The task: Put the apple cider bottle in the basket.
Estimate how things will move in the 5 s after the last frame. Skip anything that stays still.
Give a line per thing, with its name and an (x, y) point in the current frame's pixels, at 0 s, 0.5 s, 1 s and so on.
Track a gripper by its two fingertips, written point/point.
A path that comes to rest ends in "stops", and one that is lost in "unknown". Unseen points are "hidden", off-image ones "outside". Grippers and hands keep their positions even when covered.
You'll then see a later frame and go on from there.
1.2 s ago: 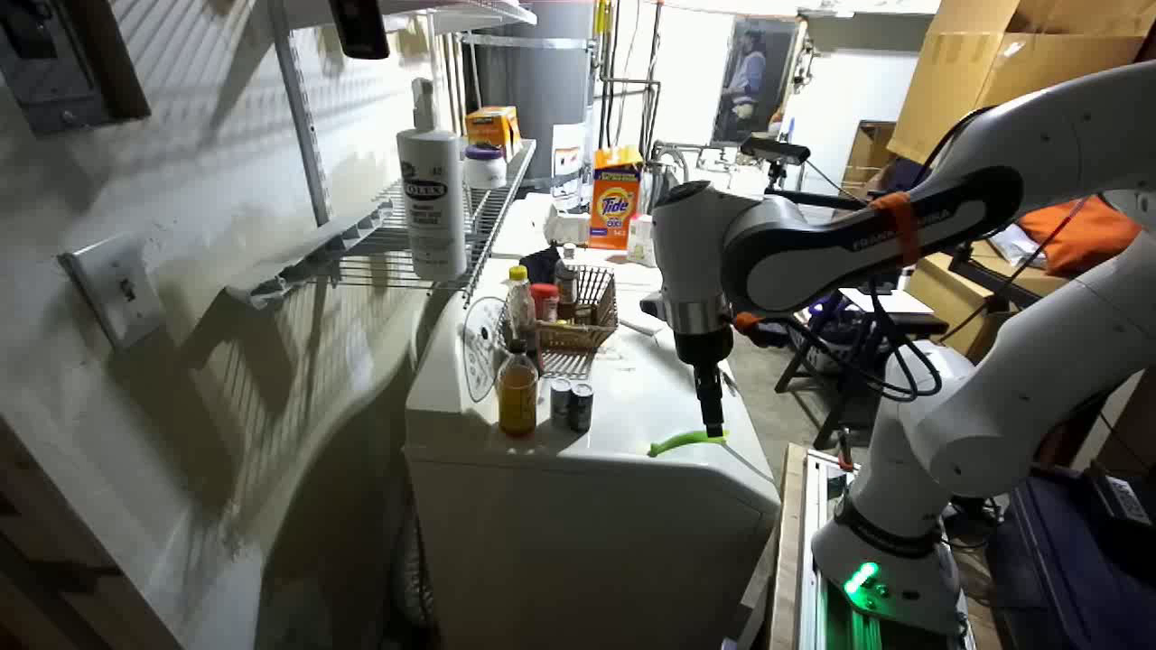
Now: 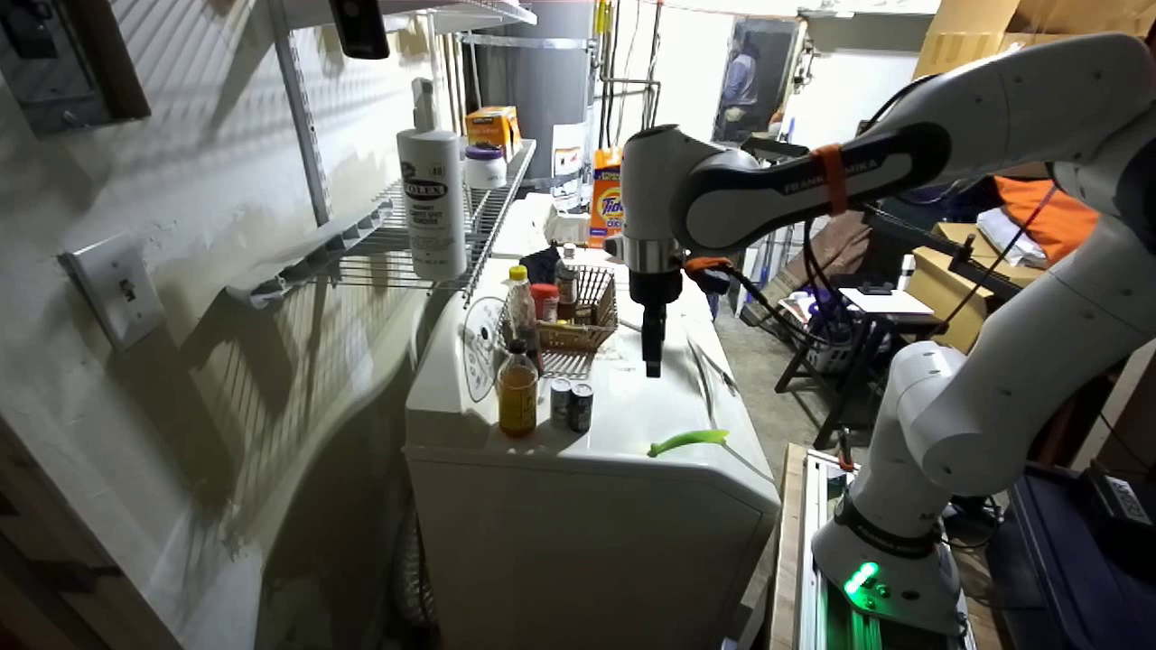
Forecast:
apple cider bottle with yellow label: (517, 394) (517, 394) (517, 394) (517, 394) (517, 394) (517, 394) (517, 394) (517, 392) (518, 390) (527, 354) (562, 316)
gripper: (657, 344)/(653, 374) (577, 318)/(566, 346) (563, 322)/(551, 351) (544, 323)/(531, 350) (524, 333)/(509, 357) (520, 343)/(510, 360) (522, 347)/(513, 362) (521, 348)/(515, 359) (521, 345)/(515, 355) (531, 306)/(525, 316) (571, 266)/(563, 273)

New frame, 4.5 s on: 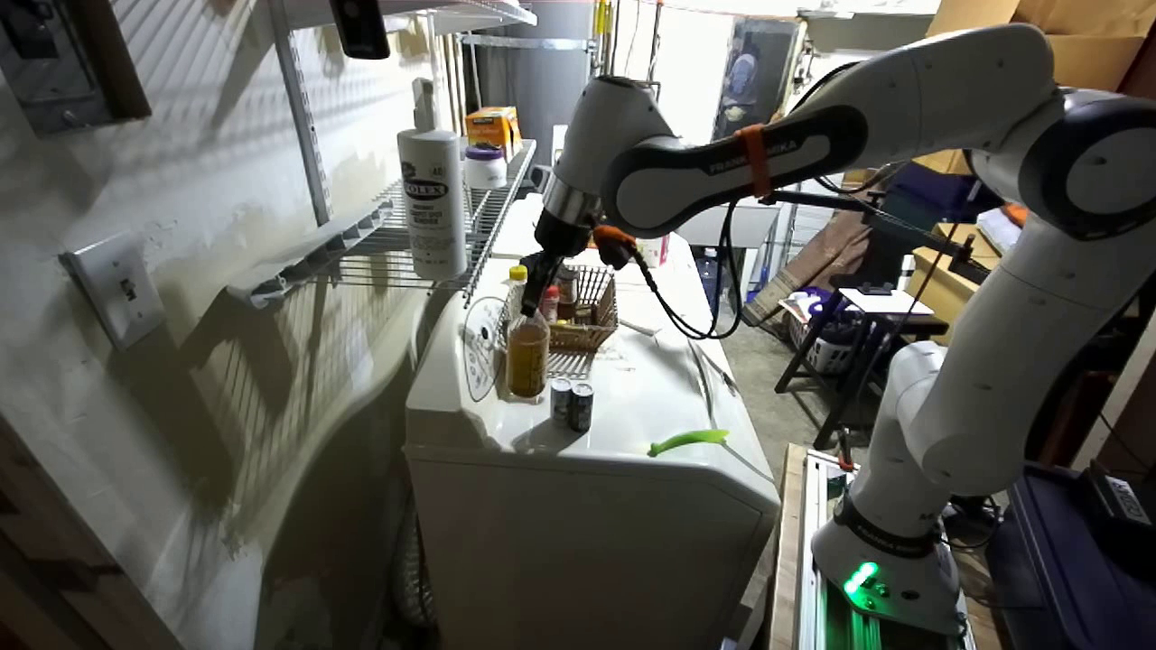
apple cider bottle with yellow label: (527, 352) (565, 314) (597, 278) (611, 255) (617, 251) (606, 256) (596, 262) (589, 274) (584, 286) stops
gripper: (533, 303)/(527, 313) (574, 263)/(566, 270) (612, 229)/(602, 232) (623, 212)/(612, 213) (635, 209)/(624, 210) (627, 213)/(615, 212) (608, 220)/(597, 220) (599, 238)/(588, 238) (591, 253)/(579, 254) (586, 249)/(569, 251) (590, 240)/(560, 244)

